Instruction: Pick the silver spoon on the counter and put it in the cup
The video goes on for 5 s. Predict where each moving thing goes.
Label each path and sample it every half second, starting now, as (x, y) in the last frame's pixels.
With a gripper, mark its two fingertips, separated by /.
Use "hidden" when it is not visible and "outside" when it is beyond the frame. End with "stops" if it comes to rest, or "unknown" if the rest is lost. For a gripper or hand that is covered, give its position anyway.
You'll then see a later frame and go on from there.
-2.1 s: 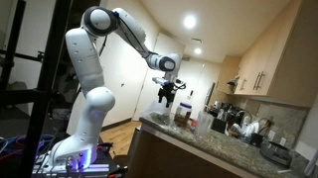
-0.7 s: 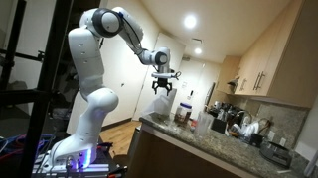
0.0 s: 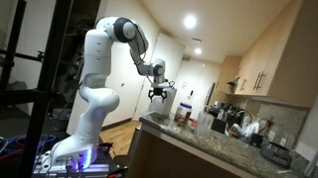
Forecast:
gripper: (163, 103)/(152, 103) (163, 102)/(152, 102) (163, 103)/(152, 103) (168, 95)/(159, 94) (174, 81)/(164, 82) (170, 100)/(160, 99) (170, 106)/(160, 104) (167, 110)/(157, 108) (164, 116)/(155, 114) (165, 118)/(156, 116) (164, 120)/(155, 118)

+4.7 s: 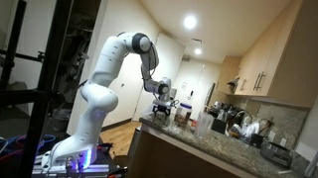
gripper: (165, 119)/(156, 117) (163, 120)/(155, 118) (162, 120)/(159, 119) (159, 119)/(159, 119) (169, 107)/(169, 107) (167, 101)/(164, 98) (165, 111)/(157, 108) (169, 118)/(159, 116) (167, 119)/(158, 117) (165, 120)/(156, 117) (163, 119)/(155, 115)

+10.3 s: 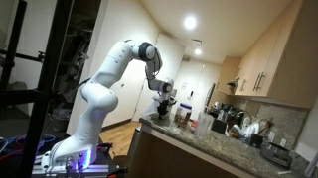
silver spoon: (160, 119) (163, 119) (167, 110) (172, 101) (178, 98) (187, 95) (196, 94) (202, 96) (204, 100) (206, 105) (208, 110)
gripper: (160, 119)/(160, 119) (162, 119)/(162, 119) (169, 110)/(169, 110) (170, 101)/(170, 101) (181, 96)/(181, 96) (186, 94)/(186, 94) (199, 92)/(199, 92) (202, 96)/(202, 96) (211, 95)/(211, 95) (214, 103)/(214, 103) (211, 107)/(211, 107)

